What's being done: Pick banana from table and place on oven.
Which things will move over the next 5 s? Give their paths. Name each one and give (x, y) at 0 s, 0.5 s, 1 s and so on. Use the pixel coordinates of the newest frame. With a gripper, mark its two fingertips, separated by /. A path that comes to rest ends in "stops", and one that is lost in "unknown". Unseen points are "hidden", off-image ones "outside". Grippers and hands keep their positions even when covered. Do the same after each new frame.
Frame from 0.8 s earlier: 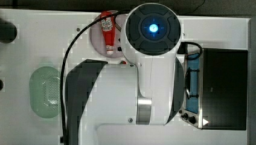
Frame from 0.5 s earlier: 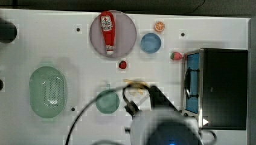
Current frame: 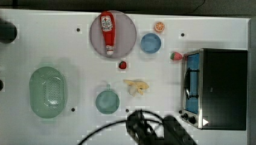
peeled yellow toy banana: (137, 87) hidden hidden hidden hidden hidden hidden (161, 80) (193, 87) (220, 87) (228, 86)
gripper: (161, 143)/(140, 117) (143, 100)/(129, 83) (142, 90)/(130, 77) (144, 87)/(133, 74) (138, 95)/(131, 87) (137, 85)/(133, 81) (138, 77)/(132, 71) (160, 88)/(154, 79) (194, 97)/(188, 89) (232, 95)/(225, 88) (236, 89)/(228, 82)

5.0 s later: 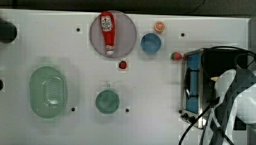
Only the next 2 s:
gripper: (236, 90)/(227, 82) (233, 91)/(216, 78) (242, 104)/(219, 89) (212, 102)/(183, 81) (132, 108)/(108, 89)

